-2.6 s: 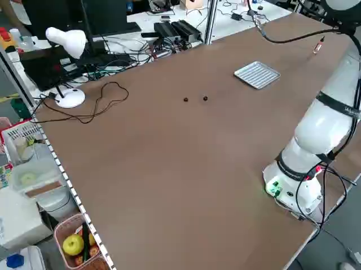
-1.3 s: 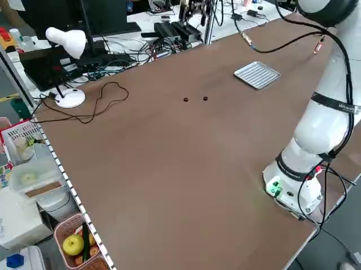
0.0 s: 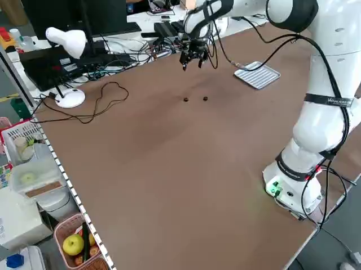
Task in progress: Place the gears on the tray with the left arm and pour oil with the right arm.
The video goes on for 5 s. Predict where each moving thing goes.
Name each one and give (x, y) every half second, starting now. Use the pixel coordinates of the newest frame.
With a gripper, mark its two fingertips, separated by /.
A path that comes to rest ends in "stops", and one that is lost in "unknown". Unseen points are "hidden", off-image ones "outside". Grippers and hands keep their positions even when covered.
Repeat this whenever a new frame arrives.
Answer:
small black gear: (205, 98) (205, 98) (205, 98) (205, 98) (205, 98) (205, 98) (205, 98) (205, 98) (206, 98) (206, 98) (213, 93)
left gripper: (184, 70)/(200, 67) (198, 79)/(213, 76) (203, 86)/(218, 84) (201, 95)/(215, 91) (200, 97)/(213, 94) (201, 99)/(213, 95) (202, 101)/(213, 97) (203, 102)/(212, 98) (203, 101)/(211, 98) (204, 101)/(209, 99) (211, 95)/(215, 93)

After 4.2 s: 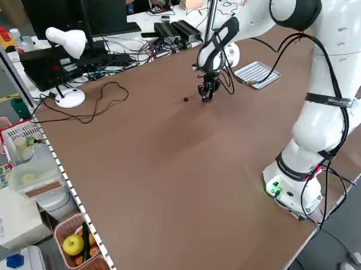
small black gear: (206, 98) (206, 98) (217, 89) (227, 79) (237, 70) (246, 71) (252, 72) stops
left gripper: (204, 101)/(210, 98) (205, 101)/(209, 99) (215, 91)/(219, 89) (225, 81)/(229, 79) (236, 71)/(239, 69) (245, 73)/(248, 71) (250, 74)/(254, 72) (250, 75)/(255, 72) (249, 75)/(255, 72) (227, 75)/(237, 71) (200, 74)/(213, 70)

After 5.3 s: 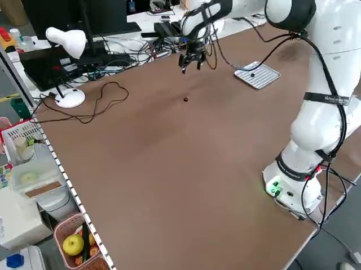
small black gear: (186, 100) (186, 100) (186, 100) (186, 100) (186, 100) (188, 95) (191, 91) (194, 87) (222, 77) (244, 70) (245, 73)
left gripper: (183, 73)/(199, 70) (177, 88)/(192, 83) (176, 95)/(190, 91) (178, 99)/(190, 95) (180, 102)/(191, 98) (184, 98)/(193, 94) (188, 93)/(194, 91) (192, 88)/(196, 87) (221, 79)/(224, 77) (243, 71)/(247, 70) (245, 74)/(249, 71)

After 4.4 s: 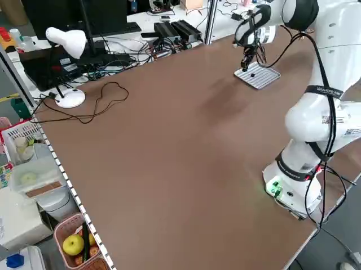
small oil bottle with red label: hidden hidden hidden hidden (294, 35) (291, 37) (288, 38) (285, 41) (282, 45) (280, 50) (279, 53)
left gripper: (243, 71)/(246, 69) (245, 73)/(249, 71) (246, 76)/(251, 73) (243, 67)/(249, 62) (236, 58)/(245, 52) (219, 45)/(230, 40) (201, 32)/(214, 28) (191, 25)/(205, 21) outside outside outside
right gripper: outside outside outside outside (292, 34)/(296, 37) (288, 35)/(293, 39) (285, 37)/(290, 41) (282, 40)/(287, 43) (279, 45)/(284, 48) (277, 49)/(282, 52) (275, 52)/(280, 56)

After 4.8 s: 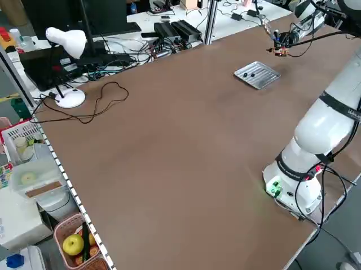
small oil bottle with red label: (279, 52) (279, 54) (279, 55) (281, 53) (290, 43) (298, 33) (304, 32) (311, 31) (313, 34) (314, 38) (316, 42)
right gripper: (275, 51)/(280, 55) (275, 53)/(281, 57) (275, 54)/(281, 58) (277, 53)/(283, 57) (286, 42)/(291, 46) (295, 32)/(299, 37) (301, 31)/(306, 35) (308, 30)/(313, 33) (310, 33)/(316, 36) (311, 37)/(317, 40) (313, 41)/(319, 44)

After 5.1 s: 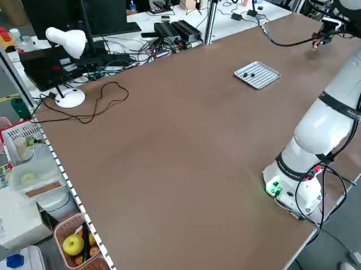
right gripper: (313, 42)/(319, 44) (313, 44)/(319, 47) (313, 46)/(320, 49) (313, 48)/(320, 51) (312, 48)/(322, 52) (311, 46)/(324, 51) (312, 42)/(328, 47) (316, 35)/(331, 42) outside outside outside

